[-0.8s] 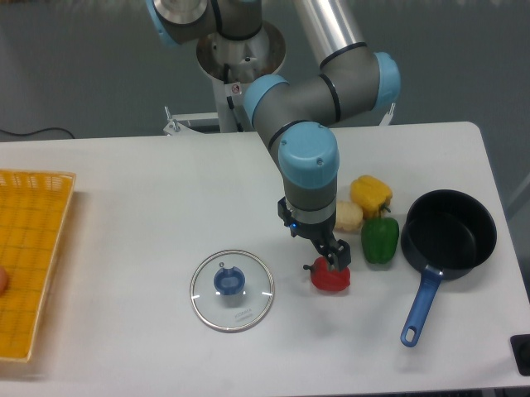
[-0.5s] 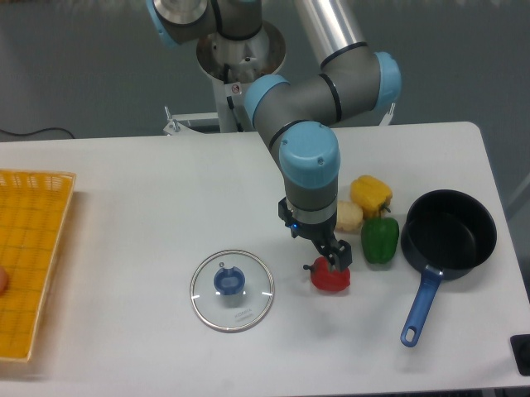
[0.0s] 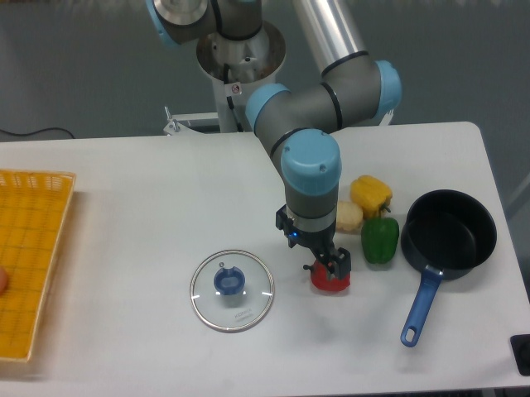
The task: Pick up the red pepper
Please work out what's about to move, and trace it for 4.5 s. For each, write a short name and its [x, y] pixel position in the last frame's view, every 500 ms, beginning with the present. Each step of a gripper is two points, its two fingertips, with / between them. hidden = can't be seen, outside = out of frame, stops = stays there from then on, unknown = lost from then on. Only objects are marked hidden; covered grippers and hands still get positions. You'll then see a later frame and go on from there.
red pepper: [330, 275] [330, 275] [330, 275] [330, 275] [330, 275] [330, 275] [330, 275] [331, 275] [332, 275] [334, 262]
gripper: [329, 278]/[294, 248] [344, 273]/[306, 246] [345, 274]/[308, 249] [346, 286]/[324, 249] [348, 291]/[333, 251] [343, 292]/[329, 252] [334, 291]/[323, 251] [327, 291]/[319, 262] [327, 284]/[323, 268] [331, 271]/[324, 256]

